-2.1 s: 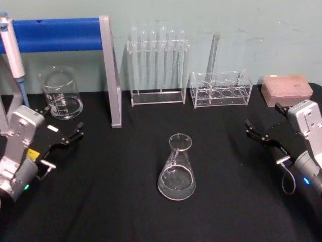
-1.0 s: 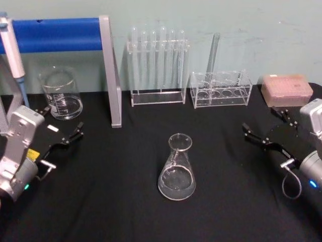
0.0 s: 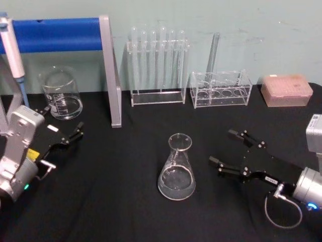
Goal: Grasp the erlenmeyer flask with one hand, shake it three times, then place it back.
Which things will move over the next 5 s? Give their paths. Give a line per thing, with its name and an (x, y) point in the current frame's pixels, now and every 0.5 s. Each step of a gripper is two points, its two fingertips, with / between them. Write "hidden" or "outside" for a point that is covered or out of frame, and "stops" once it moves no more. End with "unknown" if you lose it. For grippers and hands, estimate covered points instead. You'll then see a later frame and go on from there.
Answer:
glass erlenmeyer flask: (178, 169) (178, 169) (178, 169) (178, 169) (178, 169) (178, 169) (178, 169) (178, 169) (179, 166) (192, 147) (221, 118)
robot's right gripper: (212, 160)/(231, 134) (194, 166)/(208, 139) (180, 164)/(193, 137) (171, 161)/(184, 136) (169, 161)/(182, 136) (169, 161)/(183, 135) (170, 160)/(182, 136) (172, 154)/(179, 141) (173, 153)/(179, 142) (189, 126)/(197, 117) (228, 93)/(240, 87)

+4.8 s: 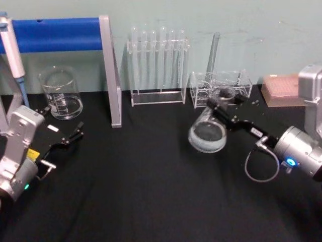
glass erlenmeyer flask: (211, 123) (236, 111) (206, 125) (166, 148) (177, 141) (225, 116) (238, 113) (223, 121) (179, 142) (193, 134) (244, 113)
robot's right gripper: (214, 100)/(225, 93) (237, 91)/(249, 85) (203, 105)/(213, 96) (159, 134)/(167, 121) (172, 121)/(181, 110) (240, 91)/(252, 84) (268, 87)/(282, 83) (221, 100)/(233, 93) (175, 125)/(184, 114) (188, 115)/(197, 105) (250, 89)/(263, 83)

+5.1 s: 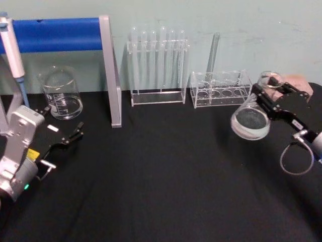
glass erlenmeyer flask: (256, 108) (249, 111) (200, 128) (184, 136) (204, 125) (255, 107) (235, 112) (214, 125) (192, 138) (185, 149) (182, 159)
robot's right gripper: (260, 88)/(273, 82) (253, 89)/(266, 83) (196, 108)/(206, 99) (172, 123)/(182, 112) (204, 103)/(215, 95) (258, 86)/(271, 81) (235, 93)/(247, 87) (190, 112)/(200, 103) (186, 120)/(195, 110) (183, 131)/(192, 121) (178, 142)/(186, 132)

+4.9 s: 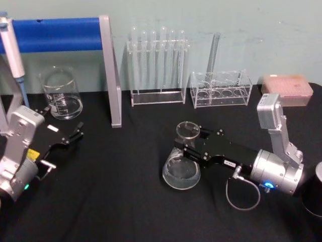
glass erlenmeyer flask: (183, 158) (180, 161) (179, 161) (178, 163) stops
robot's right gripper: (179, 141)/(187, 131) (176, 144)/(183, 134) (175, 145)/(182, 134) (173, 146)/(181, 136) (173, 148)/(180, 137) (173, 148)/(180, 137) (173, 148)/(180, 137) (171, 151)/(182, 135) (169, 155)/(185, 132) (169, 156)/(185, 132) (180, 164)/(196, 139)

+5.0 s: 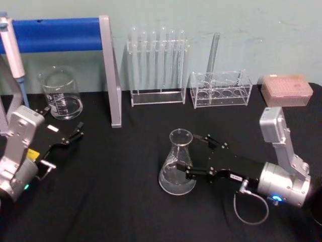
robot's right gripper: (180, 164)/(196, 139) (211, 151)/(231, 129) (237, 108)/(265, 94) (240, 120)/(269, 112) (239, 131)/(268, 123) stops

